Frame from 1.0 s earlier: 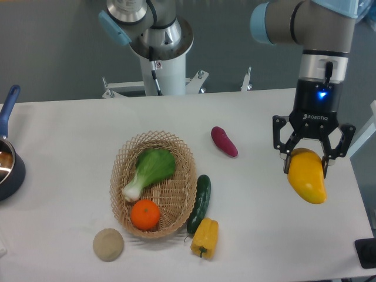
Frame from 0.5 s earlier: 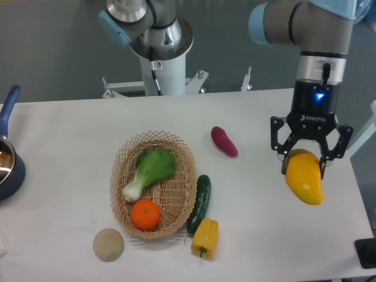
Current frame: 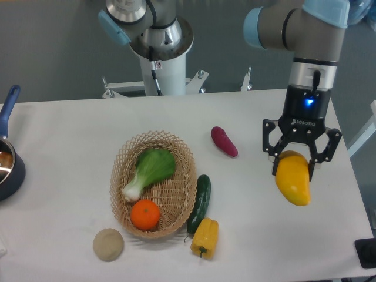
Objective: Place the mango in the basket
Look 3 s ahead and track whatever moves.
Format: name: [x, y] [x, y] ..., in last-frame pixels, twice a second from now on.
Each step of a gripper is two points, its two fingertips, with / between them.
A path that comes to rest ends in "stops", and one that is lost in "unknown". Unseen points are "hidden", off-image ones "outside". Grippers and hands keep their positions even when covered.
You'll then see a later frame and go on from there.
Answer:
yellow mango: [293, 178] [240, 183] [192, 187] [169, 187] [163, 188] [166, 191] [169, 192]
gripper: [305, 178]/[286, 175] [262, 193]/[245, 189] [201, 185]/[188, 180] [182, 186]/[169, 181] [176, 188]/[162, 181] [184, 191]/[156, 178] [212, 189]/[179, 179]

